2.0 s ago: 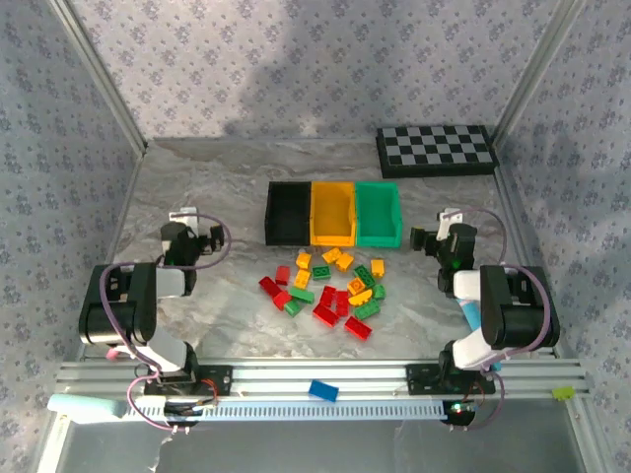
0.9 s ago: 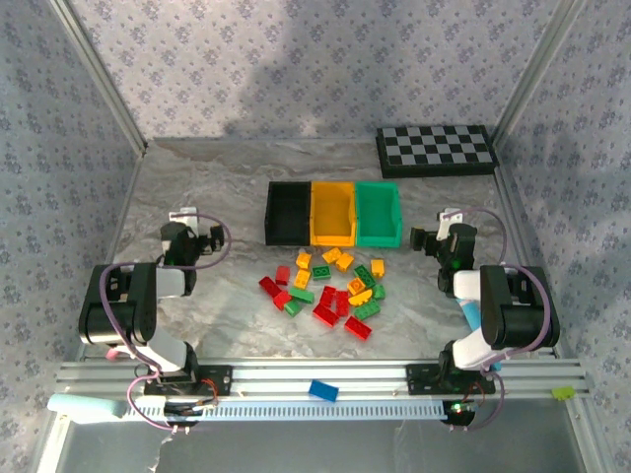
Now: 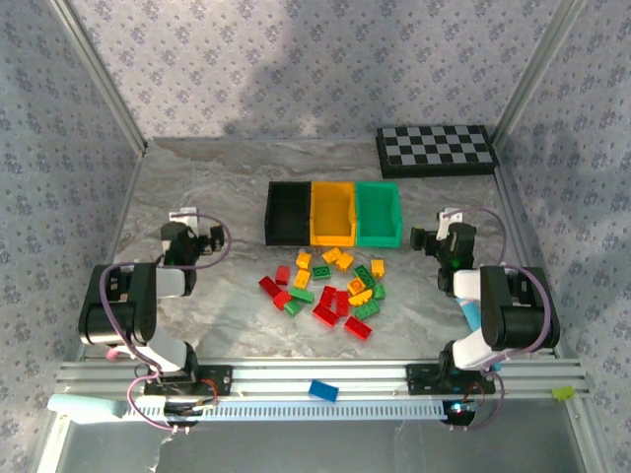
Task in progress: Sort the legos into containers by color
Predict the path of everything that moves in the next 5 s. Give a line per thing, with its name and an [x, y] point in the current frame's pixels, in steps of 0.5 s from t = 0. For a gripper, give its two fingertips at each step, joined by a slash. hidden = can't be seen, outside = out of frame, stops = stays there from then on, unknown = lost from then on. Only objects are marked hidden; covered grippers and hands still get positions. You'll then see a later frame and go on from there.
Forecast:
yellow square brick: [356, 287] [356, 287] hidden hidden hidden hidden hidden [369, 211] stops
robot's left gripper: [182, 229]/[214, 226] [176, 211]/[211, 205] [203, 243]/[231, 232] [225, 250]/[251, 240] [234, 252]/[260, 244] [238, 251]/[264, 244] [256, 247]/[283, 245] [275, 249]/[300, 251] [269, 269]/[291, 272] [274, 275]/[289, 277] [274, 262]/[283, 264]
robot's right gripper: [419, 228]/[452, 229] [437, 206]/[470, 217] [368, 256]/[395, 255] [345, 293]/[369, 286] [346, 290]/[363, 284] [349, 279]/[358, 277] [381, 220]/[390, 220] [372, 221]/[393, 221] [378, 232]/[400, 232] stops

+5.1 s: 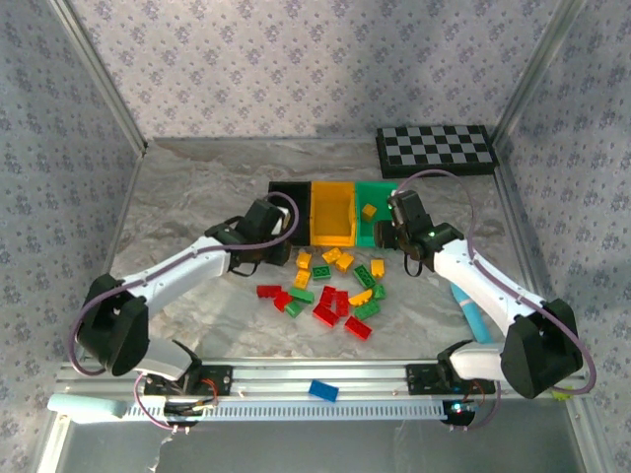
yellow square brick: [378, 267] [378, 267] [378, 267] hidden hidden hidden hidden [369, 222] stops
small red brick: [283, 301] [283, 301] [283, 301] [283, 301] [283, 301] [283, 301] [283, 301] [283, 301] [281, 303] [277, 312] [277, 313]
robot's left gripper: [275, 249]/[284, 251] [268, 215]/[282, 218] [265, 220]/[288, 222] [265, 235]/[288, 237] [270, 237]/[293, 240] [256, 257]/[281, 260] [247, 292]/[274, 289] [254, 295]/[282, 292] [256, 289]/[283, 289] [257, 292]/[277, 292] [270, 248]/[290, 249]
robot's right gripper: [381, 231]/[403, 231] [374, 238]/[395, 236] [372, 262]/[391, 260] [370, 268]/[385, 267] [373, 257]/[383, 256] [371, 216]/[391, 216] [370, 223]/[391, 223] [371, 225]/[392, 225] stops

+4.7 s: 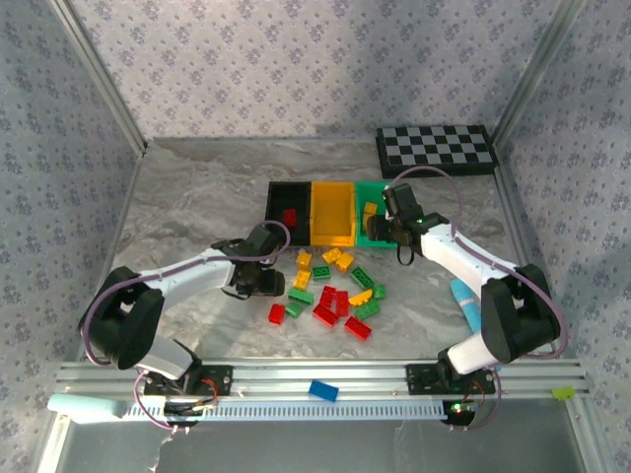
small red brick: [289, 218] hidden hidden [293, 205] stops
yellow square brick: [344, 261] [344, 261] [344, 261] [344, 261] hidden hidden hidden [380, 228] hidden hidden [383, 216]
robot's left gripper: [257, 289]/[277, 289] [273, 224]/[292, 226] [266, 214]/[297, 219] [262, 242]/[294, 247] [259, 248]/[292, 253] [259, 248]/[292, 253] [270, 249]/[302, 255] [282, 273]/[308, 285] [282, 295]/[309, 309] [287, 294]/[314, 304] [289, 292]/[310, 300]
robot's right gripper: [374, 228]/[395, 228] [376, 229]/[397, 228] [366, 253]/[386, 252] [340, 264]/[359, 260] [334, 261]/[352, 257] [336, 261]/[350, 258] [365, 223]/[378, 223] [370, 216]/[397, 217] [370, 217]/[397, 217] [371, 220]/[398, 220] [373, 223]/[399, 224]

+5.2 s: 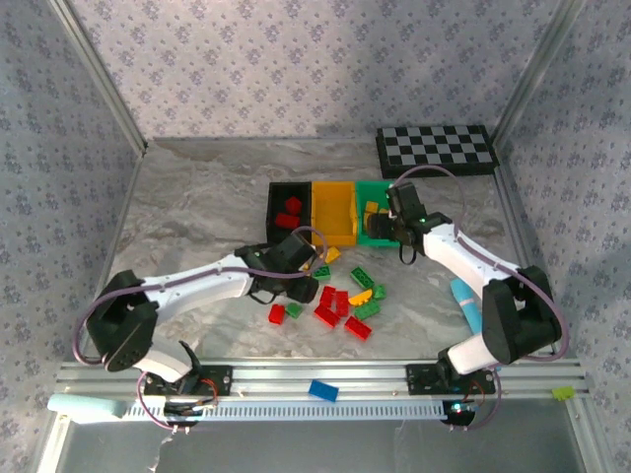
long green brick: [362, 278] [362, 278] [362, 278] [362, 278] hidden hidden [343, 224] [343, 224] [343, 224] hidden [343, 224]
yellow square brick: [304, 260] [304, 260] [304, 260] [304, 260] [304, 260] hidden hidden hidden hidden hidden [387, 214]
small green brick: [321, 272] [321, 272] [321, 272] [321, 272] [321, 272] [321, 272] [321, 272] [321, 272] [331, 283] stops
robot's left gripper: [288, 281]/[309, 290] [322, 201]/[343, 210] [317, 193]/[345, 205] [295, 207]/[325, 217] [281, 222]/[312, 230] [276, 242]/[308, 251] [287, 256]/[314, 265] [294, 258]/[316, 264] [307, 255]/[316, 259] [345, 213]/[354, 217] [371, 194]/[390, 203]
robot's right gripper: [375, 226]/[401, 226] [381, 232]/[408, 233] [373, 256]/[401, 254] [359, 281]/[382, 276] [357, 278]/[366, 275] [340, 226]/[349, 224] [331, 211]/[352, 207] [344, 218]/[365, 214] [354, 225]/[375, 222] [393, 223]/[415, 226] [396, 235]/[418, 238]

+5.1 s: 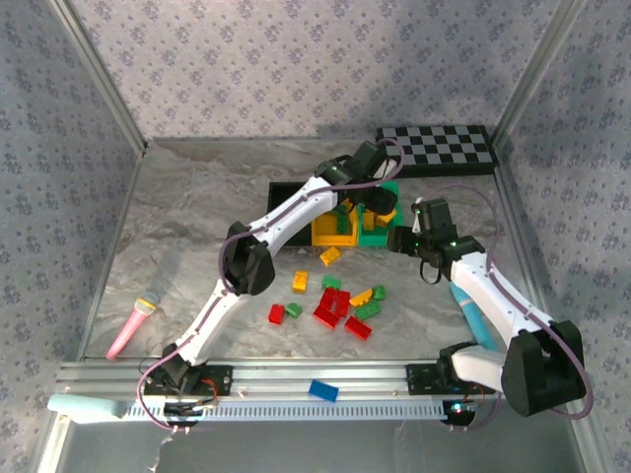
long red brick: [342, 304] [342, 304] [342, 304] [342, 304] [342, 304] [336, 293] [319, 265] [303, 236] [297, 225] stops
robot's left gripper: [367, 195]/[388, 205] [342, 205]/[364, 216] [313, 219]/[337, 227] [311, 220]/[335, 228] [308, 224]/[332, 231] [299, 221]/[324, 228] [255, 237]/[281, 235] [243, 251]/[267, 247] [273, 297]/[294, 300] [269, 311]/[289, 315] [267, 315]/[283, 319]
robot's right gripper: [393, 238]/[414, 241] [357, 270]/[377, 267] [338, 296]/[355, 289] [332, 304]/[351, 295] [332, 306]/[348, 299] [335, 294]/[346, 289] [303, 231]/[314, 228] [288, 211]/[306, 207] [304, 219]/[322, 214] [312, 225]/[331, 220] [315, 226]/[334, 221]

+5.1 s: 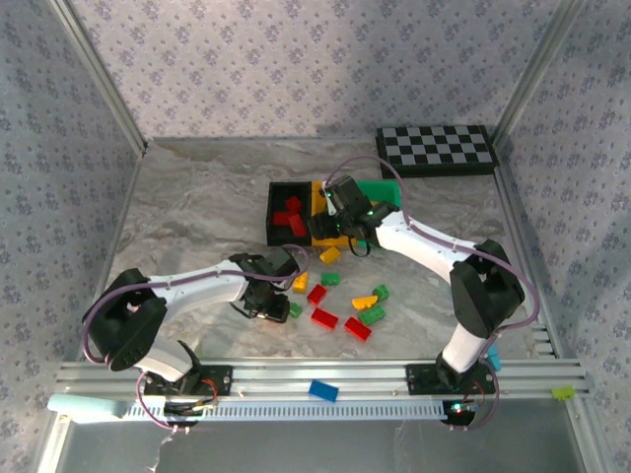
small green brick: [330, 279] [330, 279] [330, 279] [330, 279] [330, 279] hidden hidden hidden hidden hidden [333, 215]
robot's left gripper: [269, 315]/[280, 318] [272, 272]/[283, 274] [273, 214]/[284, 215] [272, 210]/[298, 213] [278, 221]/[304, 224] [267, 226]/[293, 228] [266, 227]/[292, 230] [266, 230]/[292, 232] [263, 233]/[289, 234] [266, 255]/[291, 257] [273, 287]/[295, 293]
robot's right gripper: [316, 226]/[335, 221] [322, 228]/[341, 223] [333, 240]/[352, 236] [351, 265]/[370, 262] [329, 277]/[347, 270] [319, 280]/[334, 269] [323, 283]/[333, 275] [329, 286]/[338, 280] [333, 266]/[339, 263] [329, 195]/[337, 194] [327, 200]/[344, 197]

